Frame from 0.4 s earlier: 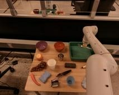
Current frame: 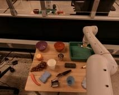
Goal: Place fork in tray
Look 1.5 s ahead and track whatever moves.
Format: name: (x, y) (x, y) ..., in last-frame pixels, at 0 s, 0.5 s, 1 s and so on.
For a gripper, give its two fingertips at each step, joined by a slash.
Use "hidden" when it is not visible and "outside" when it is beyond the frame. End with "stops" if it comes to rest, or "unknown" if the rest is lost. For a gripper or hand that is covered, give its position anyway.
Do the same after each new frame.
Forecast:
metal fork: (85, 47) (84, 50) (83, 51) (83, 52)
robot's right gripper: (84, 48)/(85, 44) (83, 50)/(85, 42) stops

